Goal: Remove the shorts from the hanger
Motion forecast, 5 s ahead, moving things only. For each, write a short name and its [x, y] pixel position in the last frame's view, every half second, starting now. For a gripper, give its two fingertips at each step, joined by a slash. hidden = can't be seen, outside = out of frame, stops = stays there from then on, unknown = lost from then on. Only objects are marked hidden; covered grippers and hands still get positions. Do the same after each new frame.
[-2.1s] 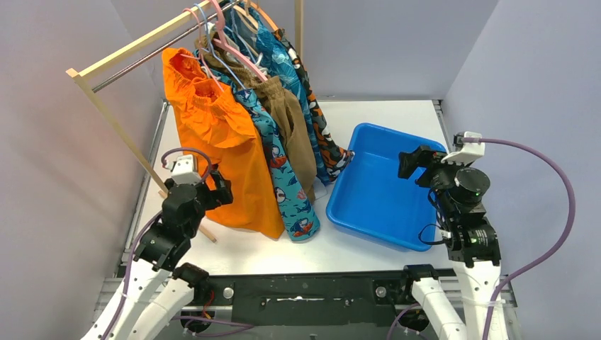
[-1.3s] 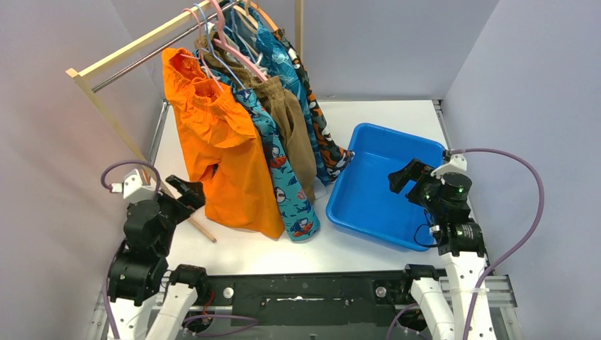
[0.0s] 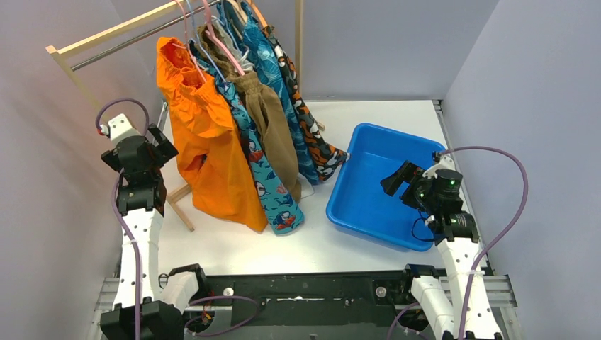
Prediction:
thin pink wire hanger: [188, 47] [189, 49] [190, 51] [190, 51] [188, 51] [187, 51] [187, 51] [196, 51] [201, 41] stops
blue plastic bin: [387, 186] [387, 186] [387, 186] [387, 186] [387, 186] [387, 184] [386, 182] [387, 182] [394, 185] [399, 187] [400, 187]
wooden clothes rack: [190, 96] [191, 98] [193, 99] [192, 99] [191, 99] [191, 98] [191, 98] [198, 94] [206, 87] stops
robot's left gripper: [134, 159]/[164, 141] [135, 163]/[164, 145] [142, 171]/[170, 153] [141, 174]/[169, 156] [143, 177]/[171, 158] [145, 178]/[173, 160] [150, 179]/[179, 163] [167, 165]/[194, 154] [165, 148]/[191, 136] [158, 158]/[184, 143] [154, 170]/[180, 153]
robot's right gripper: [382, 182]/[406, 193] [360, 171]/[384, 174] [297, 141]/[319, 135] [323, 128]/[349, 123] [320, 136]/[337, 123] [312, 135]/[325, 124] [317, 129]/[321, 126] [333, 139]/[338, 137] [334, 136]/[352, 129] [347, 95]/[374, 88] [374, 141]/[401, 148]

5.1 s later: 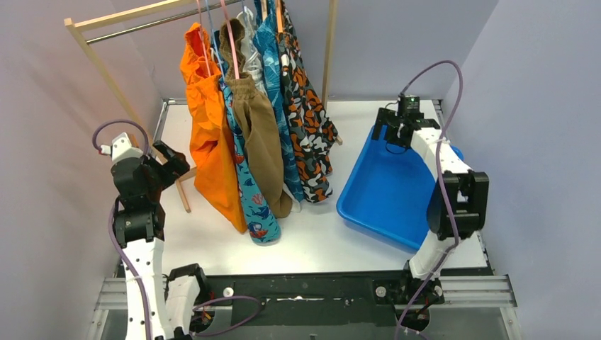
orange shorts: [212, 136] [212, 136] [212, 136] [212, 136] [212, 136] [213, 135] [215, 132] [218, 129] [230, 126] stops
thin pink wire hanger: [203, 40] [203, 40] [203, 40] [203, 40] [203, 40] [203, 41] [205, 43] [207, 45] [213, 50] stops
blue plastic bin: [400, 187] [383, 132] stops
robot's left gripper: [156, 171]/[182, 154] [181, 181]/[205, 168] [194, 187]/[216, 175] [197, 189]/[218, 178] [194, 184]/[215, 174] [198, 179]/[217, 171] [171, 188]/[194, 172] [172, 195]/[194, 178] [175, 196]/[197, 180] stops
robot's right gripper: [373, 138]/[400, 144] [359, 125]/[383, 119] [363, 154]/[390, 147] [375, 156]/[405, 154] [298, 172]/[321, 157] [259, 165]/[280, 151] [192, 171]/[214, 150] [232, 128]/[256, 114] [260, 115]/[285, 99] [262, 128]/[286, 109] [248, 112]/[270, 92]

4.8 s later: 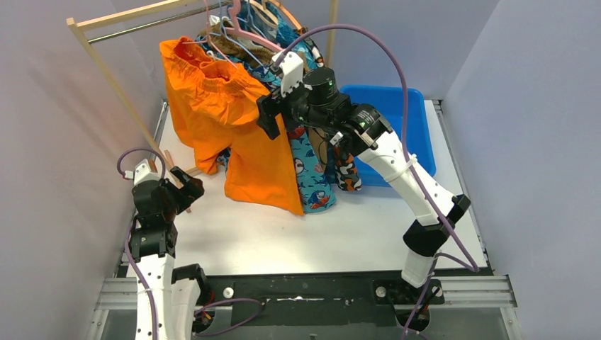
orange shorts: [231, 127] [229, 126] [224, 125] [221, 125] [221, 121] [222, 119] [220, 125] [231, 143] [217, 132] [216, 131] [221, 143]
thin pink wire hanger: [212, 50] [207, 49] [199, 49] [197, 50] [201, 49] [207, 47] [207, 52] [207, 58] [198, 56] [197, 54] [189, 54]
robot's right gripper: [256, 123]/[280, 102] [243, 115]/[253, 105] [242, 106]/[244, 103] [234, 107]/[237, 105] [234, 96]/[237, 94] [237, 92]/[240, 90] [228, 98]/[231, 95] [239, 117]/[246, 110] [233, 120]/[250, 106] [236, 110]/[238, 108] [223, 99]/[225, 97]

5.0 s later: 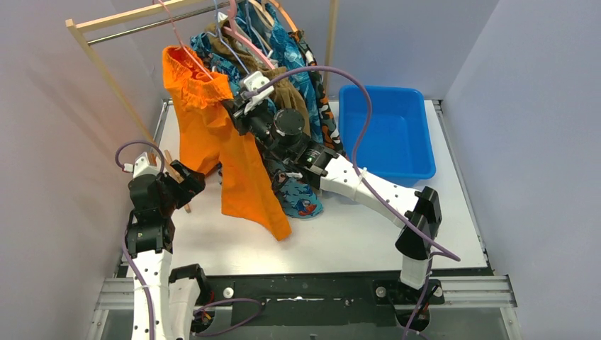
orange shorts: [221, 143] [223, 139] [233, 143] [258, 185] [266, 204] [269, 213] [269, 216] [292, 182] [313, 194] [280, 217] [274, 222]
thin pink wire hanger: [189, 54] [195, 50] [209, 66] [251, 139] [260, 168] [259, 180] [256, 185] [264, 134] [306, 148] [252, 176] [243, 182]
robot's left gripper: [181, 189]/[202, 174] [181, 189]/[202, 174] [175, 186]/[198, 171] [182, 171]/[206, 160] [243, 181]/[259, 181] [252, 169]/[264, 168] [258, 170]/[259, 170] [253, 111]/[255, 111] [318, 129]/[320, 130] [245, 162]/[247, 163] [247, 165]/[249, 165]
robot's right gripper: [223, 99]/[225, 97] [226, 96]/[229, 93] [247, 119]/[250, 116] [296, 174]/[297, 171] [305, 196]/[307, 194] [310, 205]/[311, 203] [312, 204]/[321, 195] [328, 177]/[344, 165] [352, 162]/[370, 159] [350, 173]/[378, 167] [322, 169]/[347, 164]

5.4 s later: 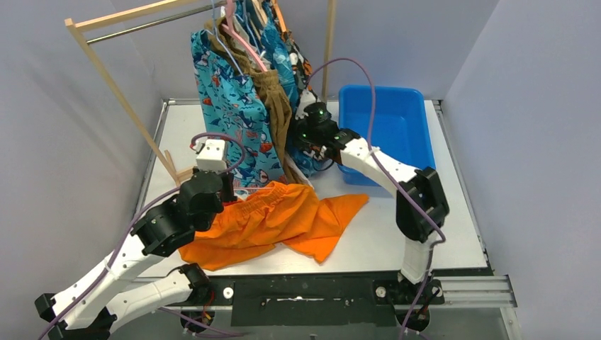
thin pink wire hanger: [237, 187] [244, 190] [252, 193] [258, 193] [259, 192] [257, 188] [256, 185] [260, 191] [263, 199] [264, 195] [266, 190]
robot's left gripper: [229, 173]/[231, 173] [232, 180]/[234, 180] [255, 179]/[256, 180] [265, 177]/[267, 178] [265, 177]/[266, 178] [260, 177]/[262, 177] [247, 173]/[249, 173] [251, 176]/[253, 176] [260, 181]/[261, 182] [243, 177]/[266, 182] [240, 179]/[266, 187]
robot's right gripper: [273, 141]/[294, 135] [282, 142]/[305, 138] [322, 168]/[349, 166] [302, 196]/[320, 181] [307, 204]/[318, 196] [312, 195]/[314, 193] [332, 199]/[334, 198] [326, 201]/[341, 190] [321, 212]/[325, 207] [321, 214]/[322, 212] [328, 209]/[329, 207]

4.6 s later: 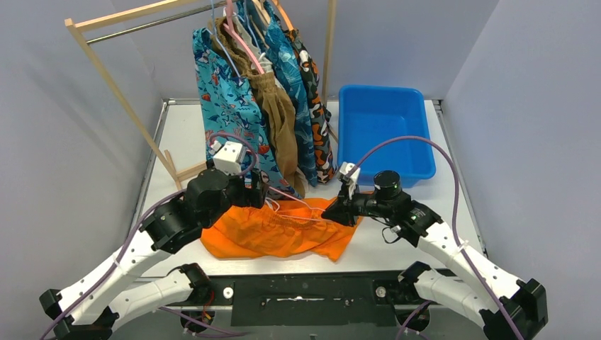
thin pink wire hanger: [265, 194] [267, 189] [266, 186] [266, 184] [264, 186] [259, 191] [255, 190] [249, 185] [251, 178] [227, 151] [203, 123]
robot's left gripper: [240, 177]/[267, 184] [242, 179]/[268, 187] [297, 201]/[310, 200] [316, 195]/[322, 189] [317, 196]/[320, 189] [311, 201]/[315, 191] [318, 194]/[318, 193] [309, 190]/[309, 189] [309, 188]/[308, 187] [300, 170]/[301, 169] [264, 140]/[266, 140]
robot's right gripper: [322, 215]/[323, 212] [330, 205]/[331, 202] [327, 195]/[329, 193] [325, 198]/[326, 196] [325, 200]/[326, 198] [323, 204]/[325, 201] [322, 209]/[323, 205] [326, 219]/[334, 201] [342, 208]/[358, 185] [336, 203]/[354, 182] [308, 204]/[321, 184]

